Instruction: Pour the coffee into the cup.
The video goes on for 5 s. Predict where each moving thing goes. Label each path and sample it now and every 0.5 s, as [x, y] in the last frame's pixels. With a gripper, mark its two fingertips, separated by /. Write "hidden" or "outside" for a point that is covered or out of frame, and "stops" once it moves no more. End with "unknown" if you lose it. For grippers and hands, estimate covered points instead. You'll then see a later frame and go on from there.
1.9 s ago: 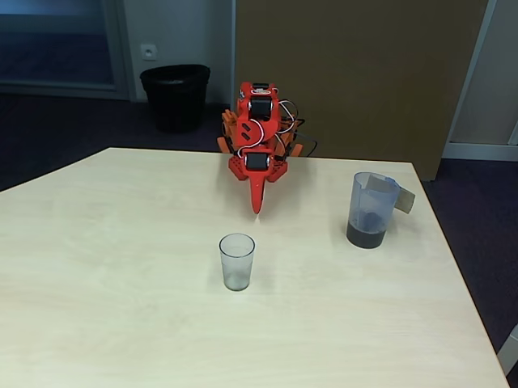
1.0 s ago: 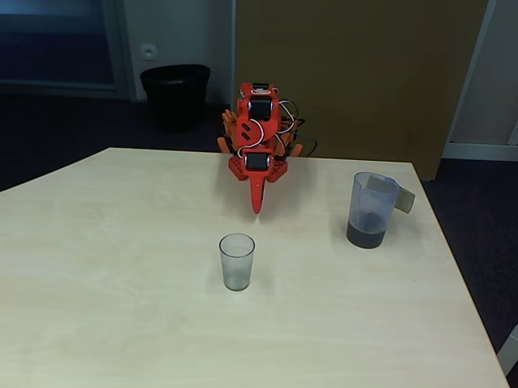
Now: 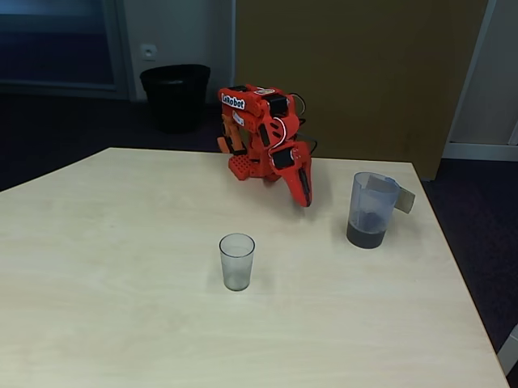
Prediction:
translucent blue coffee pitcher: [375, 208] [375, 208] [375, 208] [375, 208] [375, 208] [375, 208] [375, 208] [375, 208] [375, 209] [375, 214] [375, 222]
gripper: [307, 208]/[307, 208] [322, 199]/[321, 199] [343, 195]/[342, 196] [349, 195]/[343, 200] [357, 186]/[351, 189] [371, 173]/[365, 177] [393, 163]/[384, 172] [393, 176]/[384, 185] [394, 182]/[386, 190] [406, 184]/[398, 194] [412, 192]/[403, 202]

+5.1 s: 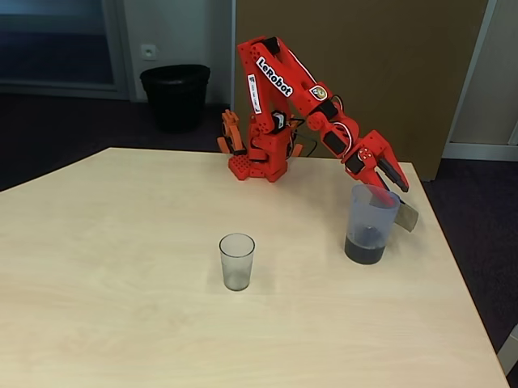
translucent blue coffee pitcher: [375, 223] [371, 229] [366, 234] [363, 237] [361, 240] [356, 243] [347, 246] [342, 251] [335, 249] [323, 243] [318, 233]
gripper: [412, 192]/[403, 202] [409, 196]/[400, 206] [401, 207]/[390, 216] [395, 215]/[384, 223] [395, 220]/[386, 226] [397, 223]/[393, 225] [390, 224]/[390, 225] [378, 236]/[377, 237] [372, 235]/[371, 235] [362, 231]/[361, 231] [362, 220]/[361, 220]

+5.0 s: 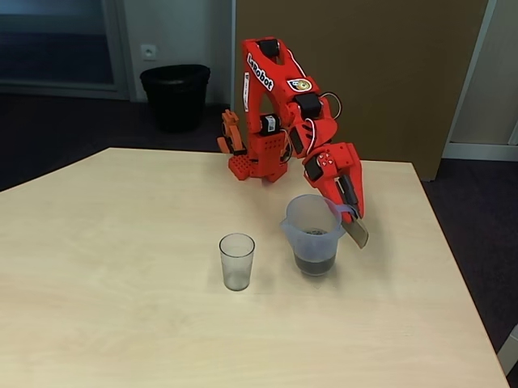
translucent blue coffee pitcher: [318, 233] [315, 221] [307, 224] [308, 229] [312, 227] [313, 225] [310, 224] [306, 224] stops
gripper: [362, 220]/[361, 220] [360, 200]/[359, 200] [343, 196]/[341, 196] [346, 201]/[345, 201] [348, 196]/[346, 196] [343, 195]/[341, 196] [337, 192]/[336, 193] [337, 188]/[336, 189] [333, 185]/[332, 186] [327, 185]/[326, 186] [328, 178]/[328, 179]

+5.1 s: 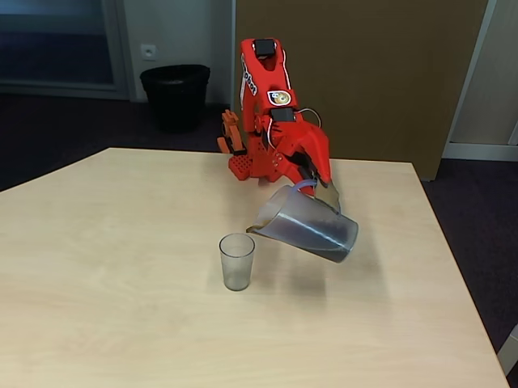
translucent blue coffee pitcher: [307, 221] [309, 217] [308, 216] [303, 216] [305, 214] [308, 215] [308, 213] [310, 213] [308, 213] [304, 217] [296, 227]
gripper: [327, 180]/[326, 181] [323, 176]/[323, 177] [318, 173]/[318, 174] [313, 173]/[312, 175] [313, 171]/[313, 172] [313, 172]/[313, 173] [313, 172]/[313, 173] [313, 169]/[313, 170] [313, 167]/[313, 169] [314, 178]/[313, 179] [318, 195]/[317, 196]

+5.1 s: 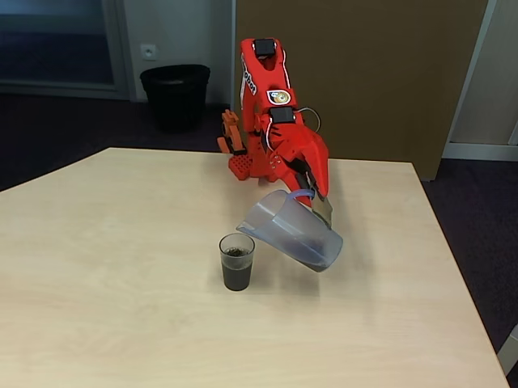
translucent blue coffee pitcher: [295, 229] [305, 231] [337, 254] [357, 275] [370, 281] [378, 283] [378, 283] [380, 280] stops
gripper: [323, 197]/[322, 197] [343, 206]/[342, 207] [390, 231]/[388, 231] [411, 255]/[410, 256] [416, 267]/[415, 267] [423, 266]/[417, 269] [416, 270]/[407, 275] [403, 273]/[391, 278] [393, 268]/[383, 273] [358, 240]/[358, 241] [306, 228]/[306, 228]

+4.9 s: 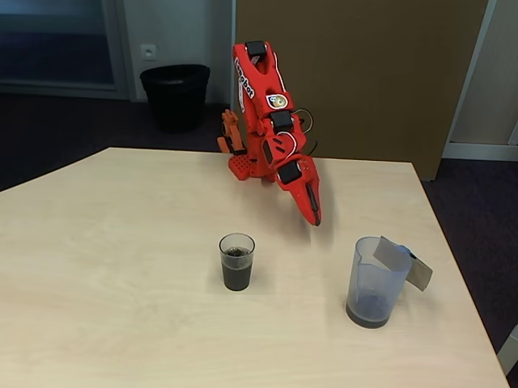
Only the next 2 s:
gripper: [317, 227]/[317, 227] [262, 229]/[262, 229] [253, 221]/[253, 221] [249, 217]/[249, 217] [249, 214]/[249, 214]

